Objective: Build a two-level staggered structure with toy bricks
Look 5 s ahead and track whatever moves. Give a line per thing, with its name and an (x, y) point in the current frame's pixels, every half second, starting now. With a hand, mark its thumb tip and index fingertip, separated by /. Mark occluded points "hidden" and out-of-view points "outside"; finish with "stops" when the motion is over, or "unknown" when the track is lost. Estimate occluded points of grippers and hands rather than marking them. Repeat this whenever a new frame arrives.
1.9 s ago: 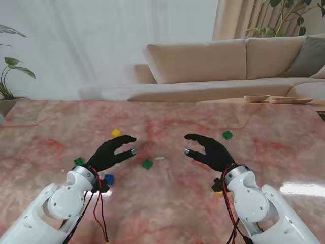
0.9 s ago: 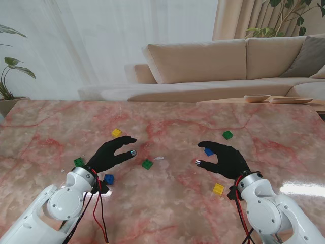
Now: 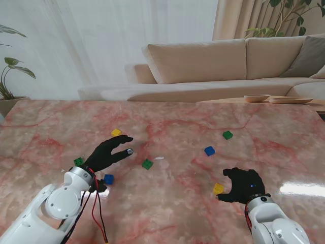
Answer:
yellow toy brick: (218, 189) (218, 189) (218, 189) (217, 191) (215, 191) (207, 184) (195, 179) (183, 174) (175, 171) (173, 169) (173, 168)
left robot hand: (132, 151)/(133, 139) (131, 151)/(132, 140) (130, 152)/(131, 140) (130, 152)/(131, 140) (129, 152)/(130, 141) (129, 152)/(130, 141) (129, 153)/(130, 142) (129, 154)/(130, 143) stops
right robot hand: (217, 197)/(224, 172) (215, 201)/(221, 177) (216, 200)/(221, 181) (215, 199)/(218, 184) (215, 197)/(215, 184) (207, 190)/(206, 176) (196, 184)/(194, 171) (184, 179)/(182, 166) (176, 175)/(174, 163) (174, 174)/(172, 162) (172, 175)/(171, 160)

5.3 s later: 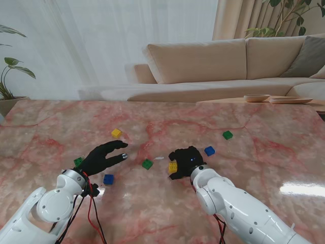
green toy brick: (147, 164) (147, 164) (147, 164) (147, 164) (147, 164) (148, 164) (150, 165) (157, 164) (164, 165) (166, 166) (167, 166)
left robot hand: (126, 156)/(127, 145) (130, 161)/(134, 148) (136, 170)/(150, 152) (138, 168)/(156, 157) (141, 168)/(156, 157) (143, 166)/(152, 157) (147, 169)/(152, 159) (155, 170)/(159, 159) (162, 171)/(165, 160) (165, 171)/(168, 160) (164, 172)/(169, 157)
right robot hand: (170, 177)/(171, 158) (174, 175)/(175, 149) (179, 178)/(181, 152) (183, 179)/(184, 153) (185, 179)/(186, 154) (185, 179)/(187, 154) (186, 179)/(187, 155) (186, 179)/(188, 155) (187, 179)/(190, 155) stops

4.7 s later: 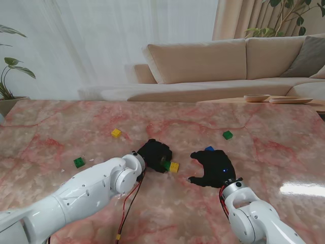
blue toy brick: hidden hidden (109, 179) (109, 179) (109, 179) (108, 182) (107, 184) (110, 183) (114, 183) (115, 182) (119, 180)
left robot hand: (166, 171)/(168, 161) (162, 173)/(170, 154) (127, 175)/(134, 151) (112, 187)/(121, 162) (97, 199)/(108, 173) (99, 194)/(108, 175) (101, 189)/(107, 177) (105, 189)/(110, 176) (108, 188)/(113, 177) (110, 187)/(115, 176) (114, 184)/(118, 173)
right robot hand: (189, 179)/(191, 156) (189, 179)/(191, 156) (186, 178)/(188, 155) (184, 178)/(186, 154) (182, 177)/(183, 153) (183, 177)/(184, 153) stops

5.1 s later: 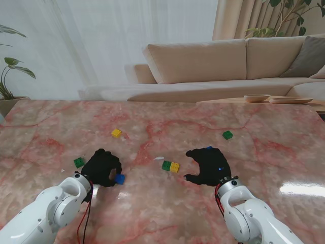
blue toy brick: (119, 179) (136, 168) (149, 162) (157, 160) (159, 161) (160, 162) stops
left robot hand: (114, 183)/(119, 173) (131, 172)/(135, 163) (145, 166)/(149, 156) (153, 164)/(156, 154) (156, 165)/(159, 155) (156, 166)/(160, 156) (155, 168)/(161, 157) (156, 168)/(161, 158) (158, 169)/(162, 158) (158, 170)/(162, 158) (158, 172)/(162, 159)
right robot hand: (185, 177)/(186, 154) (188, 177)/(190, 155) (191, 178)/(194, 155) stops

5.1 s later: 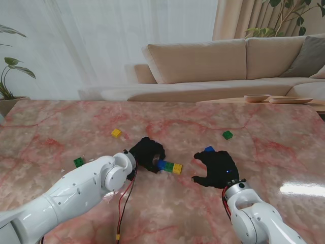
blue toy brick: (209, 151) (209, 151) (209, 151) (209, 151) hidden (209, 151) (209, 151) (209, 151) (210, 151) (210, 154) (203, 165)
left robot hand: (158, 172)/(162, 159) (155, 173)/(161, 151) (147, 172)/(153, 146) (128, 172)/(135, 146) (122, 175)/(128, 148) (124, 175)/(128, 148) stops
right robot hand: (192, 178)/(194, 156) (192, 178)/(194, 156) (191, 178)/(193, 156) (191, 176)/(193, 154) (198, 169)/(197, 148) (212, 161)/(203, 139) (211, 160)/(203, 141) (213, 157)/(207, 143) (212, 157)/(209, 145) (211, 159)/(209, 147) (203, 170)/(202, 158)

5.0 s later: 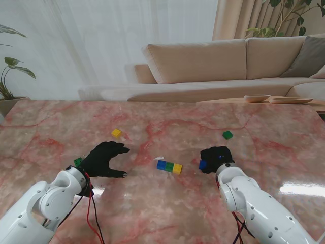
blue toy brick: (203, 165) (191, 170) (185, 171) (184, 170) stops
right robot hand: (203, 170)/(202, 158) (191, 175)/(191, 163) (185, 176)/(185, 164) (183, 175)/(183, 163) (183, 175)/(182, 162) (182, 175)/(182, 161) (184, 170)/(186, 152) (198, 155)/(200, 135) (214, 145)/(215, 123) (220, 141)/(223, 121) (221, 142)/(227, 123)

